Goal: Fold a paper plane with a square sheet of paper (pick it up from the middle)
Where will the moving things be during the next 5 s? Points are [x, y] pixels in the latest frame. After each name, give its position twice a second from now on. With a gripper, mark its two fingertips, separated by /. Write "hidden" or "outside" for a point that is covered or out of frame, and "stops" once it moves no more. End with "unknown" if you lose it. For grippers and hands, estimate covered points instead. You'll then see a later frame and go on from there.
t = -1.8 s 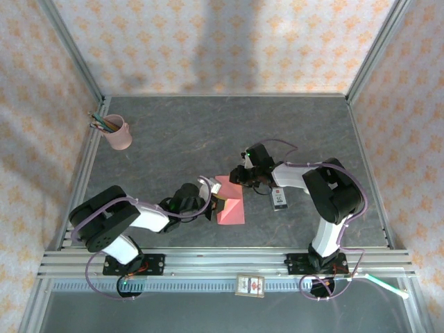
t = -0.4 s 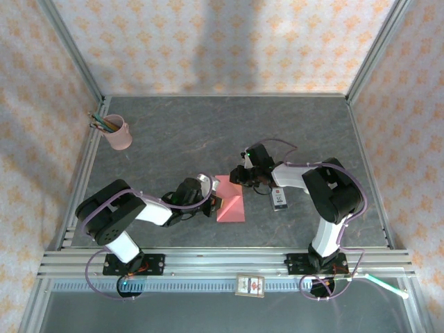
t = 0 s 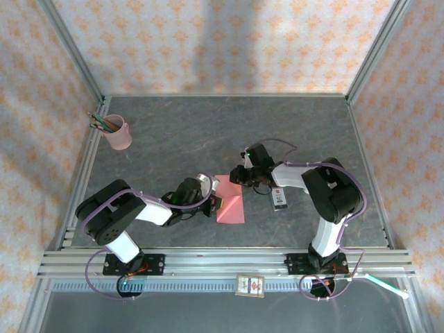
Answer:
robot's right gripper: [231, 179]/[234, 180] [231, 180]/[234, 180] [231, 180]/[234, 180] [231, 180]/[234, 180] [230, 179]/[234, 180] [232, 177]/[237, 178] [234, 190]/[237, 191] [227, 194]/[230, 195] stops

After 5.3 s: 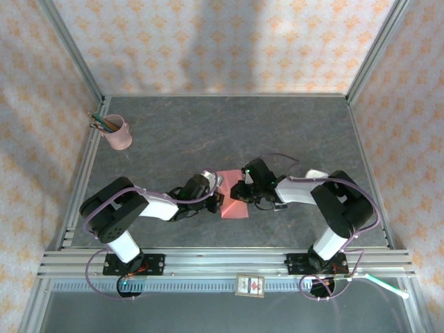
robot's right gripper: [232, 196]/[235, 196] [238, 189]/[241, 190] [231, 191]/[234, 192] [234, 190]/[237, 191] [238, 182]/[242, 183] [228, 191]/[231, 192] [229, 193]/[232, 194] [230, 193]/[233, 194] [231, 190]/[234, 191] [227, 206]/[228, 207] [223, 206]/[223, 207]

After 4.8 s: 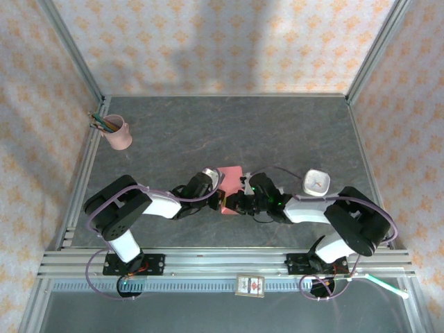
robot's right gripper: [224, 205]/[225, 205] [222, 208]/[223, 208] [221, 209]/[222, 209] [223, 211]/[224, 211] [223, 209]/[223, 209] [222, 211]/[223, 211] [222, 205]/[223, 205] [226, 204]/[227, 204] [228, 201]/[229, 201] [228, 196]/[228, 196] [230, 196]/[231, 196]

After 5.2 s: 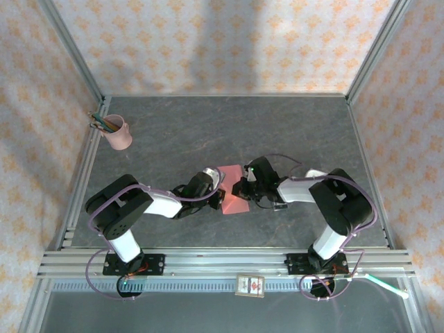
robot's left gripper: [223, 193]/[224, 193] [223, 193]/[224, 193] [223, 193]/[224, 193] [223, 193]/[224, 193] [224, 192]/[224, 193] [219, 190]/[225, 192] [230, 206]/[230, 206] [230, 206]/[230, 206] [229, 207]/[229, 207] [225, 210]/[225, 210] [222, 209]/[222, 209]

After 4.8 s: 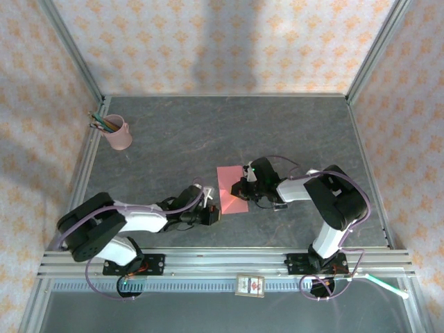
robot's left gripper: [220, 214]/[220, 214] [229, 204]/[229, 204] [227, 206]/[228, 207] [227, 207]/[227, 207] [227, 207]/[227, 207] [226, 208]/[226, 208] [226, 208]/[226, 208] [227, 207]/[228, 207] [230, 190]/[232, 190] [229, 192]/[230, 192] [229, 192]/[229, 192]
robot's right gripper: [231, 194]/[231, 194] [231, 194]/[231, 194] [230, 193]/[231, 193] [232, 191]/[234, 191] [229, 197]/[230, 198] [231, 197]/[232, 198] [237, 191]/[238, 192] [246, 181]/[247, 182] [244, 172]/[250, 174] [245, 195]/[252, 197] [242, 201]/[249, 204]

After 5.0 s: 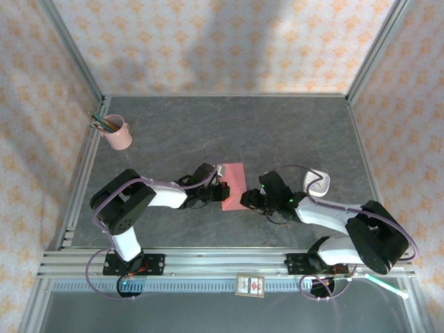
pink sheet of paper: [233, 187] [233, 187] [233, 187] [232, 186] [233, 186] [233, 185] [232, 184] [225, 188] [218, 191] stops
robot's left gripper: [229, 192]/[230, 192] [229, 192]/[229, 192] [229, 192]/[229, 192] [229, 192]/[230, 192] [229, 192]/[229, 192] [229, 192]/[230, 192] [229, 181]/[236, 181] [191, 162]/[199, 159] [197, 175]/[204, 172] [212, 174]/[219, 172] [214, 180]/[220, 178]
robot's right gripper: [242, 201]/[249, 204] [242, 203]/[249, 206] [241, 203]/[248, 205] [236, 198]/[242, 200] [236, 196]/[242, 198] [242, 198]/[243, 199] [246, 189]/[246, 189] [229, 190]/[229, 190] [221, 208]/[222, 208] [216, 209]/[218, 208] [212, 208]/[213, 207]

